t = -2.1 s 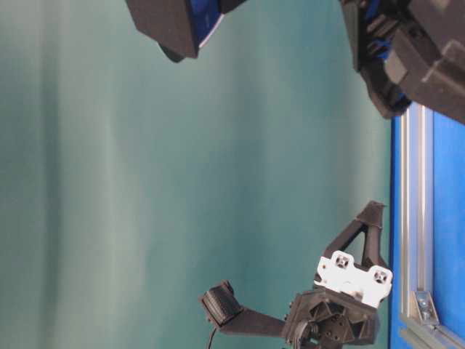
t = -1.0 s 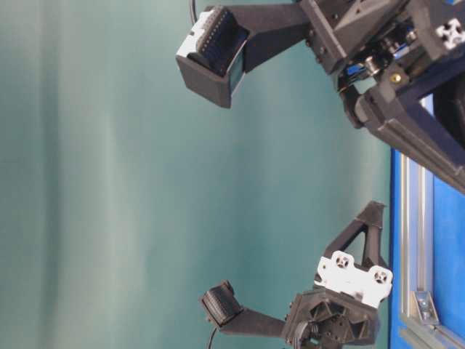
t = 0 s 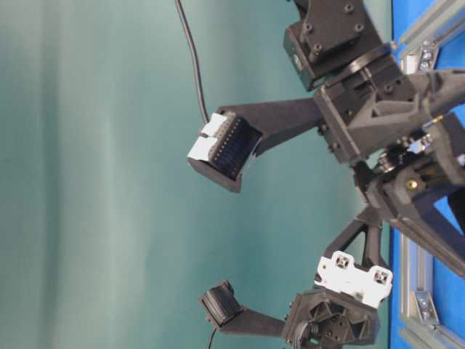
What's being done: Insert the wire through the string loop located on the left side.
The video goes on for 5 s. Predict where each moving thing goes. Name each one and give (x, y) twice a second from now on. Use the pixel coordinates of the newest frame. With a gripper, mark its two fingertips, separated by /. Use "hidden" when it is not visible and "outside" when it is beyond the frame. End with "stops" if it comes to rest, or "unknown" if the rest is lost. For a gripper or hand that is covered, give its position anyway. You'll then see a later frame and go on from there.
left gripper: (379, 204)/(376, 203) (379, 204)/(376, 203) (379, 204)/(376, 203) (379, 204)/(376, 203) (379, 204)/(376, 203) (379, 204)/(376, 203) (378, 208)/(376, 207) (376, 248)/(373, 247) (378, 333)/(375, 332) outside outside

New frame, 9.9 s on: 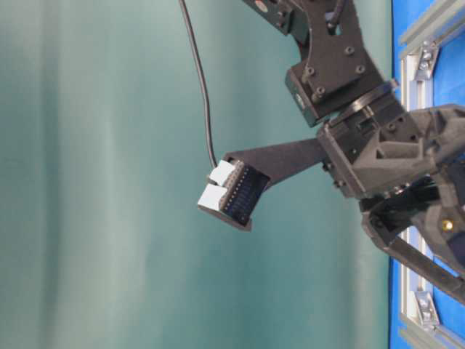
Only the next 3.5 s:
right gripper: outside outside outside outside (376, 333)/(359, 323) (352, 329)/(338, 321) (344, 328)/(331, 320) (344, 328)/(331, 320)

